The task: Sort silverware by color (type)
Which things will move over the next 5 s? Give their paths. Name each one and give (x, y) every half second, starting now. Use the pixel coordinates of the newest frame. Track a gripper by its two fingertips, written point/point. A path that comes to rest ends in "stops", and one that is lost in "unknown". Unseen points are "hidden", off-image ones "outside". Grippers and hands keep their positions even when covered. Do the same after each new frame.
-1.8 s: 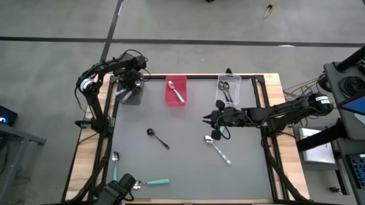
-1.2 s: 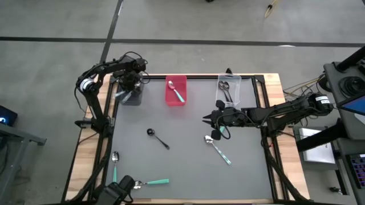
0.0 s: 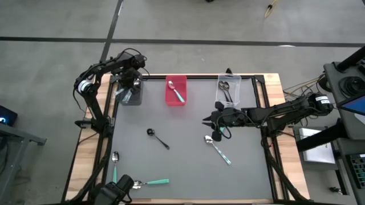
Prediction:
robot's right gripper: (202, 123)/(202, 121) (201, 133)/(200, 131) (201, 133)/(200, 131) (201, 133)/(201, 131) (200, 129)/(200, 127) stops

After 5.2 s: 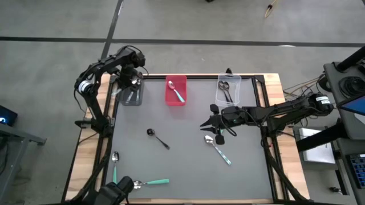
silver spoon: (126, 88) (128, 87) (130, 87) (132, 87) (133, 86) (135, 85) stops
robot's left gripper: (121, 90)/(122, 90) (122, 90)/(122, 91) (126, 90)/(126, 90) (130, 87)/(131, 87) (131, 86)/(132, 87) (131, 87)/(133, 88) (132, 88)/(133, 88) (132, 88)/(134, 89) (133, 87)/(137, 89) (140, 82)/(144, 84) (143, 87)/(146, 89)

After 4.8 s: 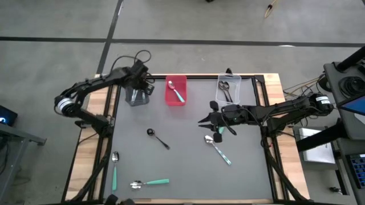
robot's left gripper: (143, 86)/(146, 87) (144, 86)/(147, 88) (147, 89)/(150, 91) (148, 90)/(151, 92) (147, 91)/(150, 93) (147, 91)/(150, 93) (147, 91)/(150, 93) (147, 91)/(150, 93) (148, 91)/(151, 92) (148, 92)/(151, 94) (148, 94)/(151, 96)
robot's right gripper: (198, 125)/(198, 123) (197, 124)/(197, 122) (192, 129)/(192, 128) (192, 130)/(192, 128) (196, 130)/(196, 128) (198, 130)/(198, 128) (196, 126)/(196, 124) (194, 126)/(194, 123) (190, 126)/(190, 124) (190, 125)/(190, 123) (190, 121)/(190, 119)

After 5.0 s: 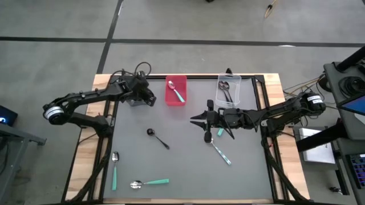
robot's left gripper: (148, 94)/(151, 96) (147, 98)/(150, 100) (146, 98)/(150, 100) (147, 95)/(150, 97) (137, 93)/(140, 95) (133, 86)/(137, 87) (136, 87)/(140, 89) (137, 85)/(142, 88) stops
robot's right gripper: (190, 121)/(190, 119) (188, 122)/(188, 120) (187, 120)/(187, 118) (187, 119)/(188, 117) (190, 120)/(191, 118) (193, 108)/(194, 106) stops

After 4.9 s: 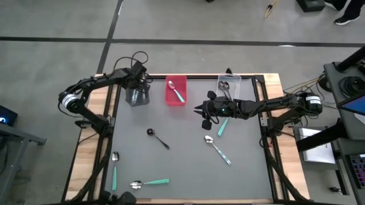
black spoon: (158, 139) (158, 139) (158, 139) (158, 139) (158, 139) (158, 139) (159, 137) (163, 133) (169, 128) (175, 126) (179, 124)
robot's left gripper: (135, 84)/(140, 87) (137, 89)/(143, 92) (150, 100)/(153, 105) (154, 128)/(154, 135) (151, 134)/(150, 141) (152, 132)/(152, 139) (152, 130)/(152, 136) (153, 132)/(154, 132) (164, 128)/(164, 128) (172, 124)/(172, 124) (176, 122)/(176, 122)
robot's right gripper: (194, 110)/(194, 109) (192, 109)/(193, 107) (190, 117)/(190, 115) (189, 133)/(189, 131) (185, 142)/(185, 140) (185, 140)/(185, 138) (185, 138)/(185, 136) (184, 135)/(185, 133) (181, 134)/(182, 131) (181, 131)/(183, 122) (182, 129)/(184, 122)

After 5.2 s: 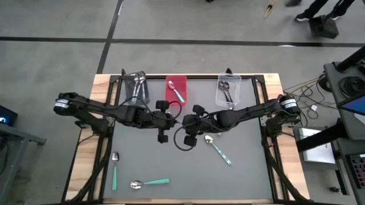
black spoon: (180, 124) (180, 122) (181, 123) (183, 121) (189, 115) (188, 117) (187, 119) (186, 120) (185, 119) (184, 118) (183, 108)
robot's left gripper: (177, 121)/(177, 121) (177, 121)/(177, 121) (176, 117)/(176, 120) (167, 107)/(167, 111) (165, 110)/(165, 114) (177, 110)/(178, 118) (177, 117)/(178, 125) (184, 121)/(184, 128) (186, 125)/(186, 126) (186, 120)/(186, 120) (181, 107)/(181, 107)
robot's right gripper: (182, 127)/(184, 123) (184, 126)/(184, 126) (184, 125)/(184, 125) (184, 123)/(184, 123) (187, 115)/(187, 115) (184, 115)/(184, 115) (183, 116)/(183, 116) (182, 117)/(182, 117) (180, 117)/(180, 117) (180, 116)/(181, 113) (184, 107)/(188, 101)

